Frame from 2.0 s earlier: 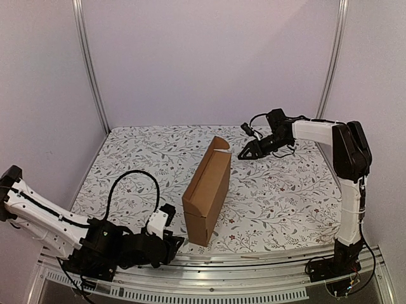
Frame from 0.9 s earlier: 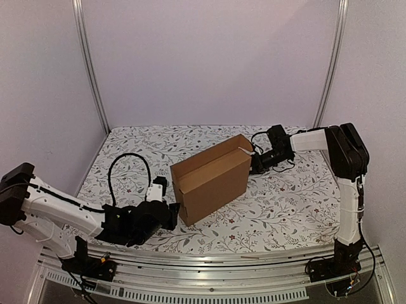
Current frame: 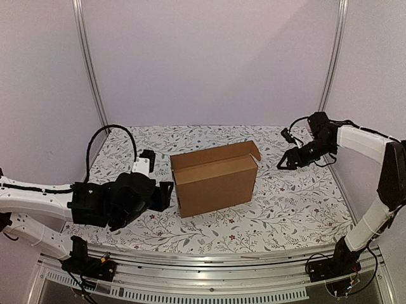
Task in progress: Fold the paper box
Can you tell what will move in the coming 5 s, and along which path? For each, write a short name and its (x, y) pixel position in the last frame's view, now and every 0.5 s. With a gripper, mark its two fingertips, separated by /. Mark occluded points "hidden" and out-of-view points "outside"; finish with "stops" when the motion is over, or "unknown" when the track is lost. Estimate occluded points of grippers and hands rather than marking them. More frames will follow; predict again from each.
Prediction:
brown cardboard box: (214, 180) (214, 180) (214, 180) (215, 180) (220, 179) (220, 176) (220, 172) (221, 170) (222, 169) stops
robot's left gripper: (156, 182)/(173, 185) (164, 157)/(183, 157) (160, 171)/(176, 171) (164, 168)/(174, 167) (176, 170)/(176, 170) (177, 160)/(177, 160) (180, 154)/(180, 154) (180, 153)/(180, 153) (180, 152)/(180, 152) (184, 152)/(184, 152) (186, 152)/(186, 152)
robot's right gripper: (278, 168)/(286, 165) (278, 134)/(289, 128) (274, 137)/(286, 128) (270, 139)/(278, 136) (259, 152)/(267, 146) (262, 149)/(274, 143) (265, 146)/(276, 141) (265, 147)/(273, 144) (262, 150)/(270, 148) (265, 150)/(273, 147) (267, 150)/(275, 146)

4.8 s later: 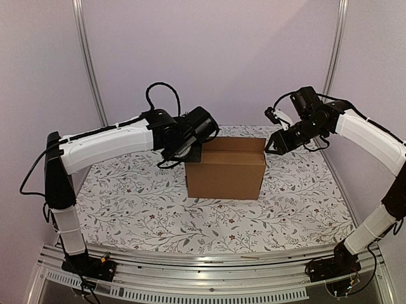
robot's right gripper: (266, 151)/(274, 147) (267, 152)/(274, 149) (268, 155)/(273, 153) (270, 156)/(272, 155) (270, 155)/(271, 155) (271, 154)/(271, 154) (265, 152)/(265, 152) (259, 149)/(259, 149) stops

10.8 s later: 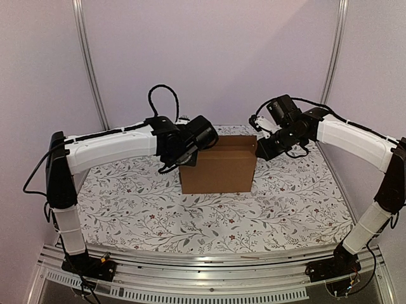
robot's left gripper: (179, 155)/(179, 155) (180, 156)/(180, 156) (180, 156)/(180, 156) (180, 156)/(180, 156) (180, 156)/(180, 156) (180, 156)/(180, 156) (173, 161)/(181, 163) (168, 150)/(178, 150) (174, 141)/(183, 140) stops
robot's right gripper: (256, 156)/(259, 155) (264, 158)/(273, 151) (252, 148)/(253, 133) (246, 146)/(244, 131) (240, 143)/(239, 134) (238, 143)/(238, 142) (236, 145)/(236, 144) (234, 144)/(234, 144) (234, 145)/(234, 144) (237, 154)/(236, 139) (243, 152)/(244, 130)

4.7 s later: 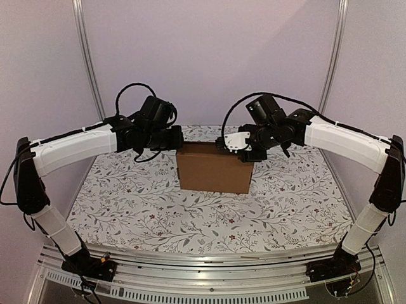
robot's left gripper: (175, 140)/(182, 139) (175, 140)/(182, 139) (175, 140)/(182, 140) (175, 140)/(182, 140) (175, 140)/(182, 140) (176, 145)/(183, 145) (174, 152)/(180, 151) (172, 149)/(179, 148) (185, 149)/(189, 148) (194, 158)/(198, 158) (200, 160)/(203, 160)
robot's right gripper: (239, 158)/(238, 140) (253, 124)/(262, 108) (255, 140)/(264, 148) (252, 140)/(259, 154) (253, 140)/(258, 155) (253, 149)/(257, 162) (262, 130)/(268, 135) (266, 167)/(266, 154) (261, 159)/(260, 150) (255, 160)/(253, 154) (250, 162)/(249, 158)

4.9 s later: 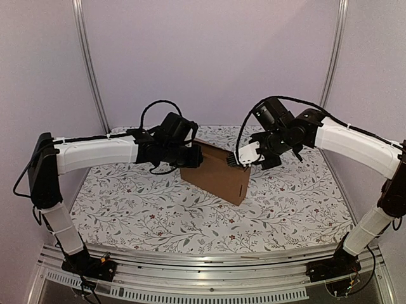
brown cardboard box: (214, 170) (214, 170) (214, 171) (207, 176) (207, 177) (208, 177) (210, 176) (216, 174) (219, 173) stops
robot's left gripper: (199, 160)/(202, 160) (195, 153)/(203, 152) (207, 156)/(214, 151) (189, 149)/(196, 143) (201, 153)/(209, 147) (211, 164)/(219, 159) (217, 168)/(222, 165) (222, 169)/(223, 168) stops
robot's right gripper: (251, 161)/(249, 157) (260, 162)/(258, 151) (253, 163)/(253, 152) (237, 193)/(236, 183) (240, 190)/(239, 180) (241, 189)/(241, 179) (241, 189)/(241, 179) (240, 189)/(241, 179) (240, 189)/(240, 179) (240, 189)/(240, 180) (238, 168)/(238, 158)

